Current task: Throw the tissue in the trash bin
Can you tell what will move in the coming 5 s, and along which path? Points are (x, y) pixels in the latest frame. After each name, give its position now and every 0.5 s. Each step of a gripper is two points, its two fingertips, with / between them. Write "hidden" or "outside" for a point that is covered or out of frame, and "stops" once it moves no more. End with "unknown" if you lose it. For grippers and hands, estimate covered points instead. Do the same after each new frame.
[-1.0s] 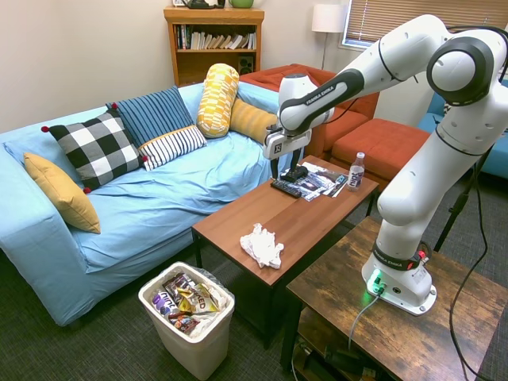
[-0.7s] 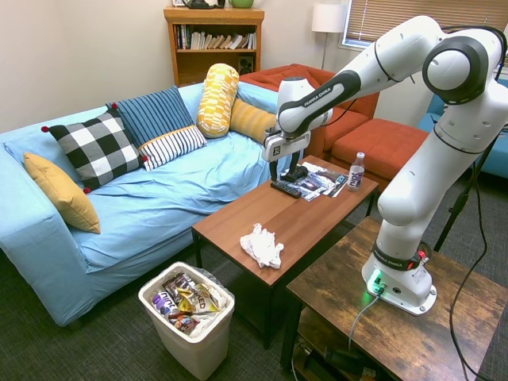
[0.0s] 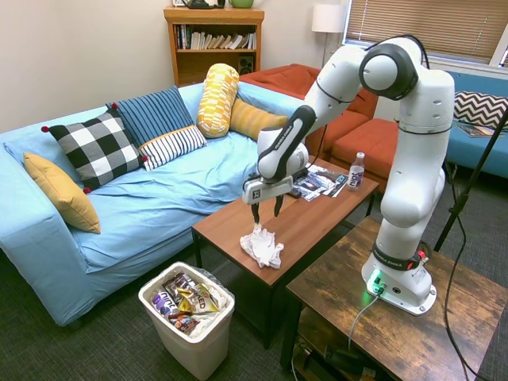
crumpled white tissue: (262, 247) (262, 247) (262, 247) (262, 247) (261, 246) (260, 245) (241, 240) (201, 270) (187, 291) (185, 292) (183, 293)
robot gripper: (257, 223)/(275, 217) (253, 245)/(272, 238) (252, 250)/(270, 244) (254, 249)/(268, 244) (255, 246)/(265, 242) (256, 242)/(261, 240) (237, 236)/(240, 234) (193, 266)/(197, 263) (179, 287)/(183, 284) (175, 285)/(183, 280) (171, 284)/(183, 276)

